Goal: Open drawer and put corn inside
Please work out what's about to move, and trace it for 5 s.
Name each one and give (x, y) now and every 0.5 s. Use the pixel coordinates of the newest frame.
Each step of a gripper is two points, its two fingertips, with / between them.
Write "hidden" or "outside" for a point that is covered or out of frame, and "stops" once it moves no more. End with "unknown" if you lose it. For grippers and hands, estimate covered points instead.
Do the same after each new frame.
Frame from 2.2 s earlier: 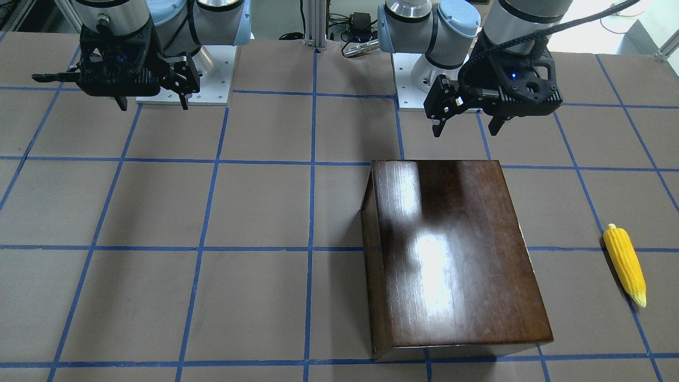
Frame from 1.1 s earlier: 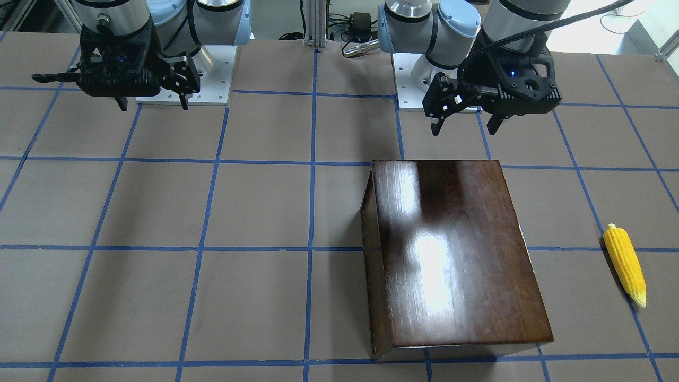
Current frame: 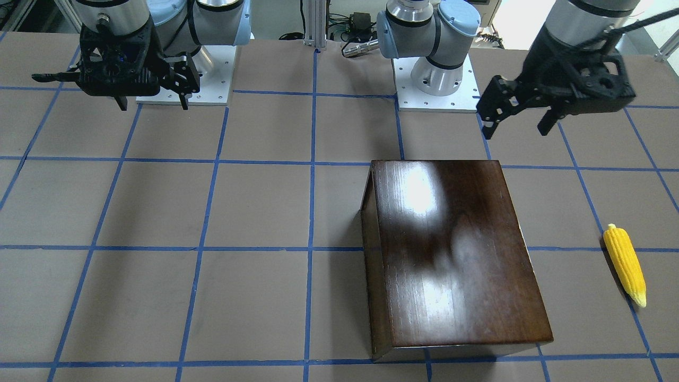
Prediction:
robot's left gripper: (537, 134)/(486, 137) (616, 142)/(569, 146) (632, 171)/(588, 172) (615, 215)/(575, 216) (595, 232)/(559, 232) (561, 243)/(529, 239) (551, 248)/(519, 243) (545, 252)/(514, 248) (541, 255)/(511, 251) (546, 256)/(516, 253) (556, 254)/(528, 252)

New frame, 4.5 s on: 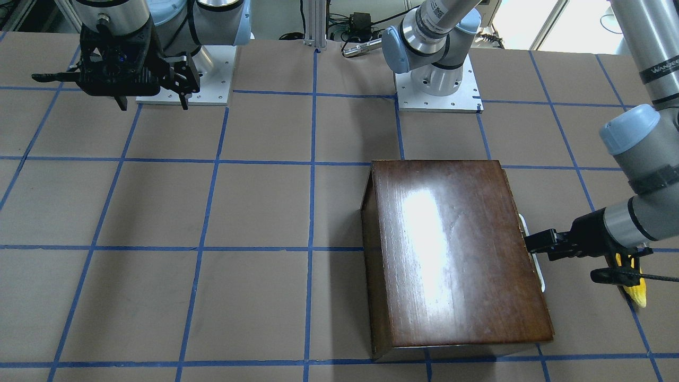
wooden drawer with white handle: (460, 255) (474, 255) (487, 255) (501, 255) (513, 255) stops
robot's left gripper: (546, 256)/(516, 253) (557, 254)/(528, 252) (575, 251)/(547, 248) (588, 249)/(560, 246) (598, 245)/(572, 243) (602, 244)/(576, 242) (622, 239)/(592, 238) (653, 242)/(617, 239) (660, 257)/(621, 255) (647, 266)/(612, 264) (637, 270)/(603, 267)

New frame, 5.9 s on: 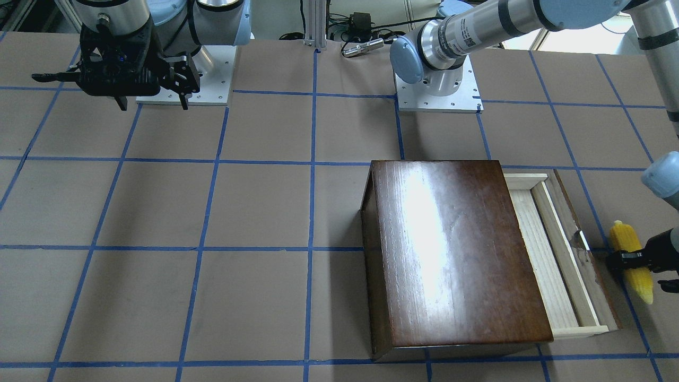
yellow corn cob: (632, 261) (637, 257) (642, 253) (639, 247) (614, 239) (590, 231) (572, 234) (557, 239) (552, 249) (549, 259) (548, 260)
robot's left gripper: (623, 271)/(611, 270) (618, 271)/(616, 270) (619, 270)/(617, 270) (629, 255)/(627, 254) (616, 244)/(613, 244) (577, 243)/(575, 243) (549, 246)/(547, 245) (558, 246)/(536, 245) (575, 241)/(534, 240) (568, 208)/(523, 209) (508, 167)/(459, 168)

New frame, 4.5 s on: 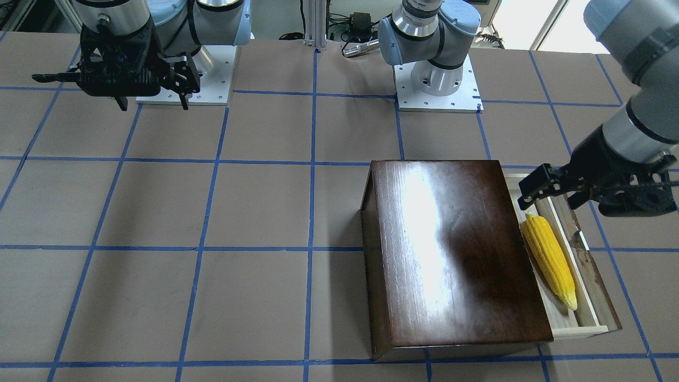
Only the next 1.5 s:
robot's left gripper: (565, 206)/(520, 207) (506, 165)/(457, 167) (479, 144)/(430, 142) (477, 140)/(428, 139)

